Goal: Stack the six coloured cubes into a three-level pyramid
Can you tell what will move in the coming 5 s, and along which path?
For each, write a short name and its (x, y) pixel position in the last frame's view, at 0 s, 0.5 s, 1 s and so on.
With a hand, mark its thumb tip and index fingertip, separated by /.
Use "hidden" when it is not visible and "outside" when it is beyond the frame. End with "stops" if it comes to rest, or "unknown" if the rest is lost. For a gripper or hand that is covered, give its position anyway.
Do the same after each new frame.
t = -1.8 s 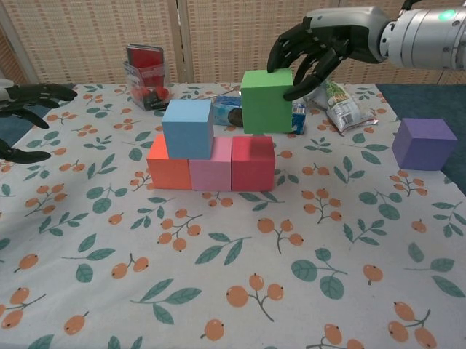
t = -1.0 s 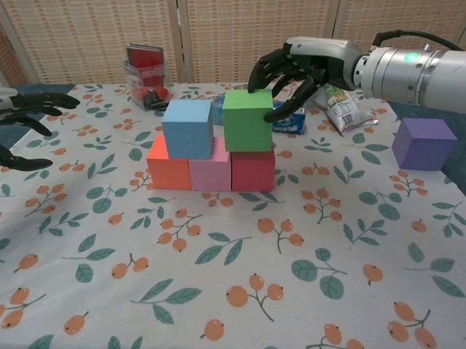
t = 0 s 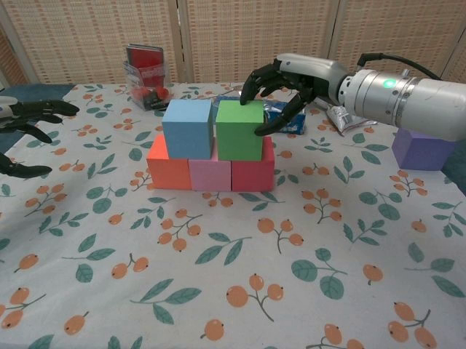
left robot hand: (51, 169)/(79, 110) (49, 169)/(77, 109) (48, 169)/(76, 109) (47, 172)/(75, 111) (44, 172)/(71, 113) (45, 173)/(74, 114) (47, 174)/(75, 115) (47, 175)/(76, 116) stops
right robot hand: (256, 132)/(242, 103) (258, 134)/(240, 101) (261, 133)/(236, 69) (258, 138)/(233, 72) (253, 136)/(231, 92) (253, 134)/(229, 92) (250, 131)/(228, 90) (249, 133)/(227, 92) (247, 132)/(226, 90) (246, 135)/(225, 92) (246, 136)/(224, 91)

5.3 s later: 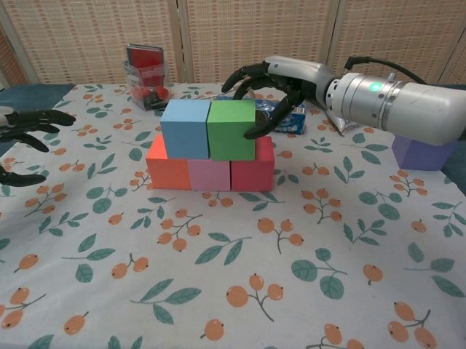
purple cube: (424, 145) (424, 145) (424, 145) (424, 145) (424, 145) (424, 145) (424, 145) (424, 145) (417, 136) (385, 110) (312, 73)
left robot hand: (45, 178)/(75, 120) (46, 179)/(76, 121) (46, 179)/(76, 121) (47, 180)/(76, 122) (40, 185)/(72, 127) (50, 186)/(86, 125) (45, 177)/(77, 113) (42, 176)/(71, 112) (37, 176)/(66, 113) (32, 177)/(59, 114) (28, 176)/(53, 112)
right robot hand: (245, 135)/(223, 91) (244, 135)/(222, 90) (244, 137)/(221, 89) (246, 141)/(223, 75) (284, 111)/(257, 42) (354, 112)/(321, 49) (441, 130)/(412, 68) (447, 148)/(419, 96) (431, 141)/(410, 102) (397, 113)/(379, 81) (325, 75)/(305, 40)

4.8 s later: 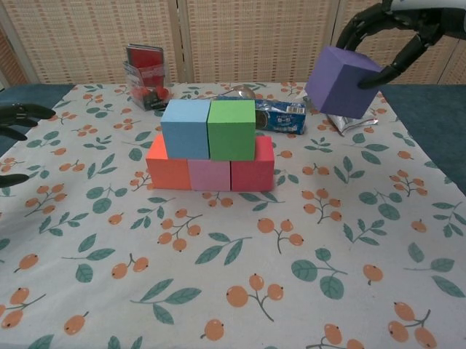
purple cube: (344, 82) (263, 60) (214, 70) (213, 83) (209, 86) (207, 87) (207, 87) (207, 87) (206, 87) (207, 82) (208, 80)
left robot hand: (28, 177)/(55, 113) (27, 174)/(51, 111) (26, 174)/(49, 110) (26, 176)/(50, 112) (27, 177)/(50, 113) (24, 177)/(47, 114) (22, 177)/(45, 114) (21, 178)/(44, 116) (21, 179)/(45, 117) stops
right robot hand: (360, 85)/(339, 49) (273, 59)/(255, 25) (217, 71)/(205, 36) (216, 83)/(205, 50) (212, 87)/(200, 54) (206, 85)/(183, 23) (207, 85)/(172, 29) (214, 92)/(178, 48) (213, 95)/(182, 59) (213, 91)/(187, 53) (213, 89)/(190, 51)

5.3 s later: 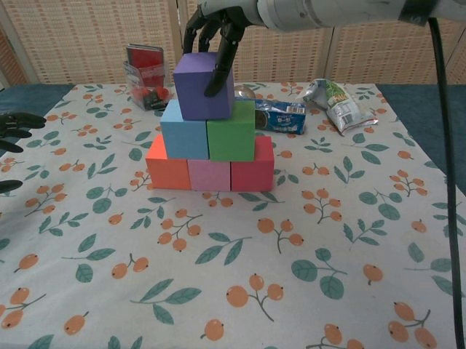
left robot hand: (22, 183)/(46, 121) (22, 185)/(46, 122) (23, 185)/(46, 122) (24, 185)/(48, 123) (26, 184)/(52, 121) (49, 179)/(79, 116) (73, 186)/(100, 128) (97, 181)/(123, 123) (118, 188)/(147, 129) (130, 193)/(160, 132) (134, 194)/(162, 133)
right robot hand: (208, 94)/(186, 56) (207, 96)/(186, 58) (208, 98)/(187, 59) (208, 99)/(182, 43) (214, 88)/(183, 25) (293, 87)/(270, 28) (312, 127)/(291, 73) (277, 129)/(261, 77) (262, 126)/(249, 75) (254, 125)/(242, 74) (255, 125)/(244, 75)

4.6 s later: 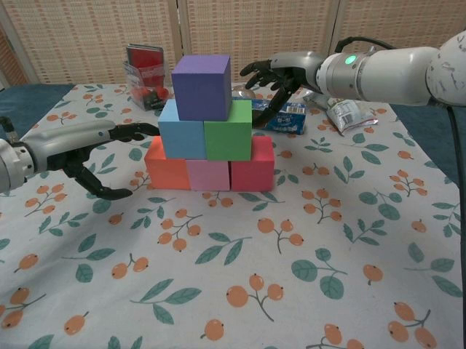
left robot hand: (132, 193)/(161, 132) (134, 194)/(162, 133) (136, 193)/(165, 132) (130, 194)/(160, 135) (100, 202)/(127, 145) (110, 211)/(137, 155) (121, 213)/(147, 156) (124, 213)/(149, 156) (123, 215)/(148, 157) (110, 210)/(138, 153) (0, 156)/(11, 95)
right robot hand: (252, 124)/(241, 73) (256, 126)/(245, 75) (256, 129)/(242, 77) (258, 131)/(242, 80) (288, 140)/(267, 89) (283, 155)/(262, 104) (276, 161)/(254, 108) (273, 161)/(252, 109) (272, 161)/(251, 109) (280, 157)/(258, 103) (379, 108)/(355, 30)

